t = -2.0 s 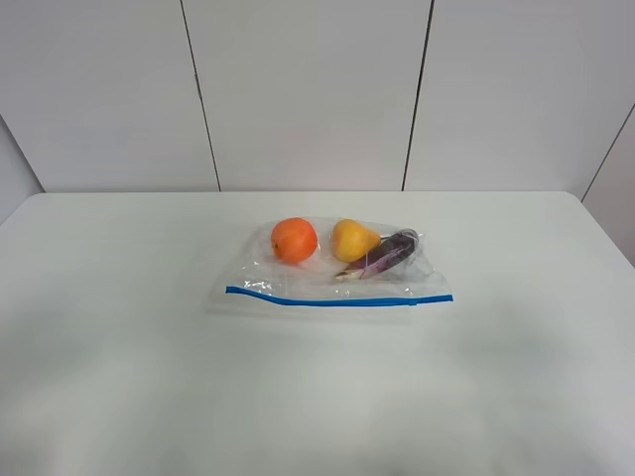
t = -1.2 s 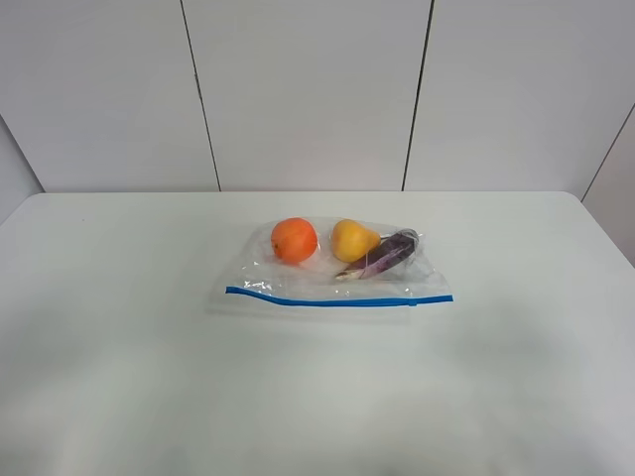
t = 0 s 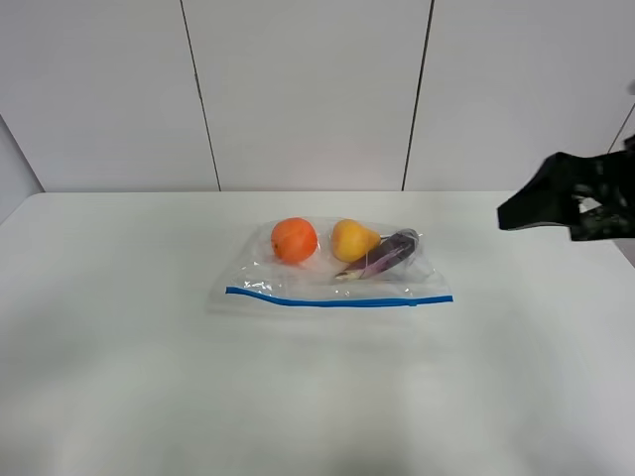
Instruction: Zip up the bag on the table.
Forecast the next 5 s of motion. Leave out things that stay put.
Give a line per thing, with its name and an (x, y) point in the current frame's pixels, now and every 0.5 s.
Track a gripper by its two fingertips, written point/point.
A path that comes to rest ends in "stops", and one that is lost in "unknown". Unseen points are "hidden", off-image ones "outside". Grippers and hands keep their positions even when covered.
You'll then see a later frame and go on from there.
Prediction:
clear zip bag of produce with blue zipper: (335, 265) (335, 265) (335, 265) (335, 265) (335, 265) (335, 265) (335, 265) (334, 262) (332, 251) (330, 235) (330, 237)
right gripper: (499, 218)/(570, 232) (447, 227)/(489, 259) (446, 252)/(475, 291) (431, 274)/(454, 315) (432, 289)/(443, 310) (435, 294)/(441, 305) (436, 296)/(439, 301) (435, 293)/(438, 300) (434, 272)/(436, 279) (414, 238)/(416, 245) (401, 225)/(402, 233)

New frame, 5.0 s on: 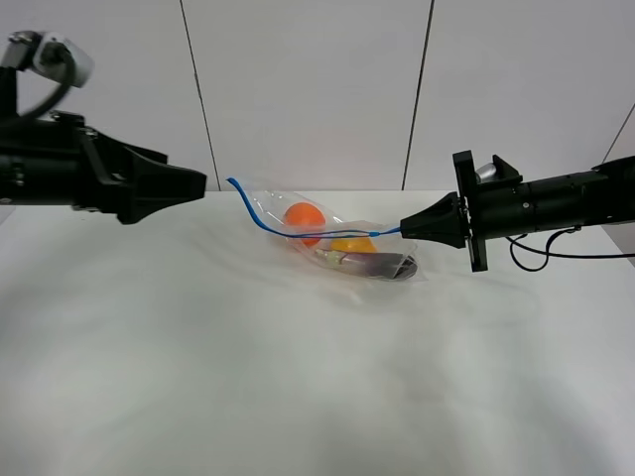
left gripper: (167, 159)/(204, 185) (318, 186)/(342, 262) (362, 200)/(380, 271) (371, 204)/(386, 267) (378, 213)/(388, 262) (380, 222)/(385, 251) (377, 229)/(380, 241) (374, 233)/(375, 237) (372, 236)/(373, 239) (372, 236)/(373, 240) (374, 231)/(376, 239)

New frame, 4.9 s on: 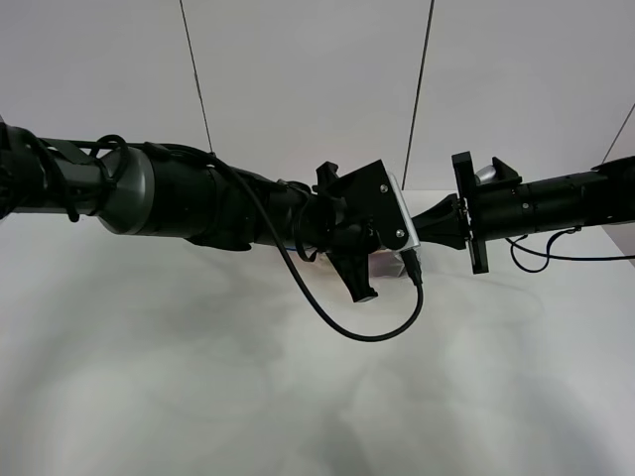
left gripper: (374, 232)/(376, 239) (373, 227)/(377, 240) (374, 225)/(380, 247) (373, 231)/(375, 238) (351, 219)/(352, 223) (323, 202)/(324, 206) (294, 192)/(295, 195) (264, 183)/(265, 187) (234, 175)/(235, 178) (216, 171)/(221, 183) (186, 167)/(196, 185)

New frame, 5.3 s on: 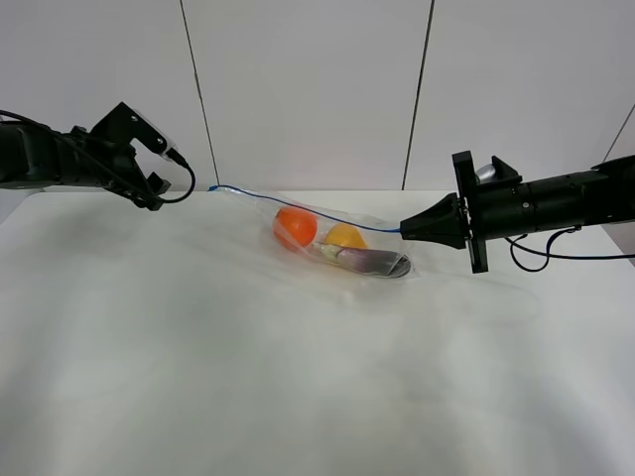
clear zip bag of produce with blue zipper: (324, 234) (324, 234) (324, 234) (324, 234) (324, 234) (323, 234) (316, 245) (309, 288) stops
left gripper: (158, 164)/(172, 184) (195, 159)/(204, 168) (206, 213)/(187, 220) (169, 238)/(127, 244) (135, 208)/(82, 212) (70, 220)/(0, 223) (2, 232)/(0, 236) outside outside outside outside
right gripper: (400, 226)/(401, 234) (400, 226)/(401, 234) (400, 226)/(401, 234) (400, 226)/(401, 234) (400, 226)/(401, 234) (400, 227)/(403, 238) (395, 216)/(412, 257) (398, 240)/(429, 287) (470, 217)/(526, 231) (517, 213)/(587, 212) (564, 280)/(626, 278)

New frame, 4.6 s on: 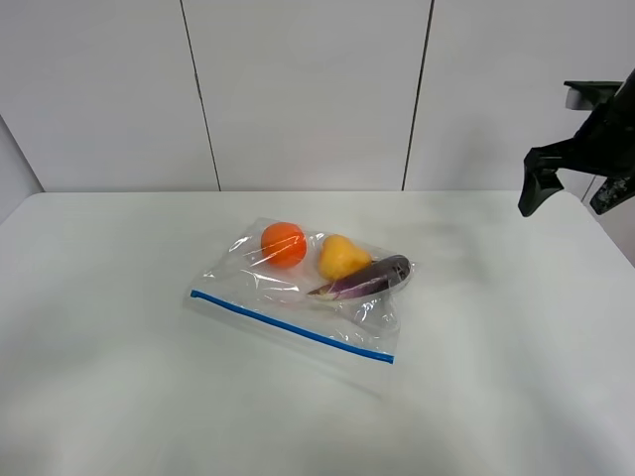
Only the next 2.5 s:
right gripper: (524, 214)/(595, 211) (574, 296)/(633, 294) outside outside outside outside

